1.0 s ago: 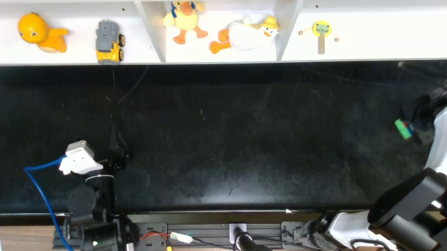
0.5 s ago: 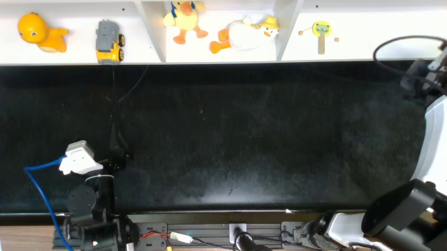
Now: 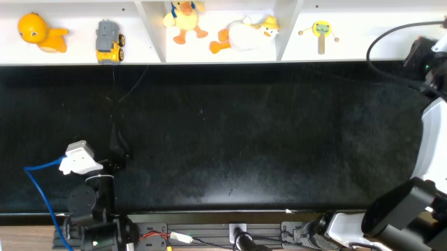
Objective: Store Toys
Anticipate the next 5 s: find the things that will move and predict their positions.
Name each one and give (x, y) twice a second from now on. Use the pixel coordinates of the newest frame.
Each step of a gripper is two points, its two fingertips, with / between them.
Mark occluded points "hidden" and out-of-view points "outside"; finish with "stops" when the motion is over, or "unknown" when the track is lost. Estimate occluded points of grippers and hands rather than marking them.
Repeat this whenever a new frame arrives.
multicolored puzzle cube: (425, 49) (413, 34) (402, 31) (397, 32) (394, 33) (393, 37) stops
robot's right gripper: (415, 45)/(435, 50) (402, 29)/(423, 29) (392, 25)/(411, 24) (386, 29)/(404, 27) (384, 28)/(403, 26) (374, 29)/(408, 27) (379, 42)/(415, 45) (344, 59)/(384, 51) (276, 88)/(310, 64) (275, 99)/(309, 84) (280, 100)/(317, 85)

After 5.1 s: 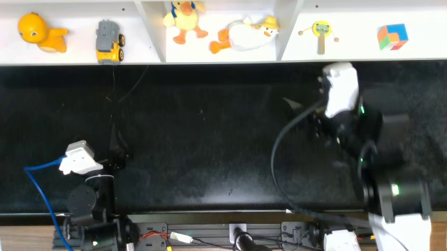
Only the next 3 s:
robot's right gripper: (285, 104)/(324, 88) (303, 136)/(345, 127) (297, 137)/(335, 131) (290, 131)/(326, 123) stops

